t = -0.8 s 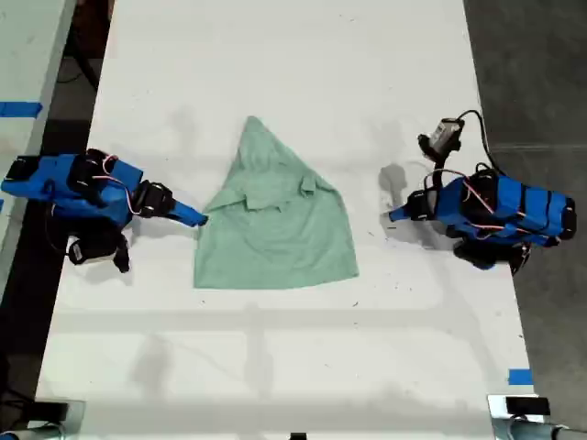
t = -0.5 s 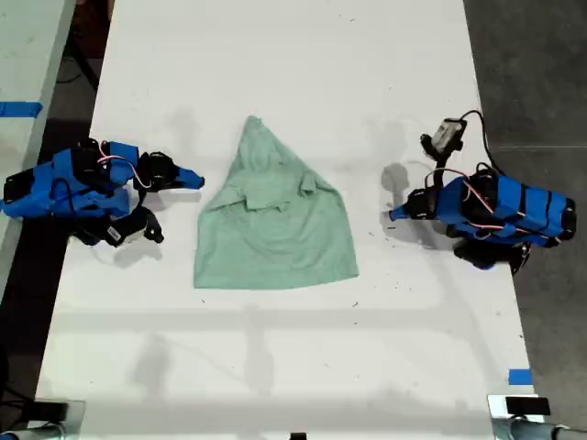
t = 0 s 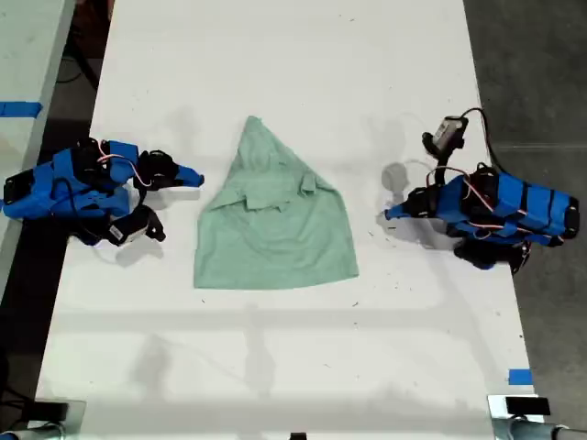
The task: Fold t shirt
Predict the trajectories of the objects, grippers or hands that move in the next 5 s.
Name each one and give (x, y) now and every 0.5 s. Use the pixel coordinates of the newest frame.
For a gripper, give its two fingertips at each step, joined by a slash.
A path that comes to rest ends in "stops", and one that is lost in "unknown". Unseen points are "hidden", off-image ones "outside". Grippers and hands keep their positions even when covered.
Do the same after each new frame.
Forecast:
light green t-shirt: (273, 218) (273, 218) (270, 218) (276, 220) (269, 223) (259, 226) stops
right gripper: (386, 218)/(384, 212) (353, 230)/(351, 224) (330, 243)/(327, 237) (333, 239)/(330, 234) (307, 245)/(304, 241) (287, 252)/(283, 248) (290, 250)/(287, 246) (299, 229)/(295, 224) (294, 218)/(291, 213) (335, 200)/(331, 195) (379, 218)/(376, 212)

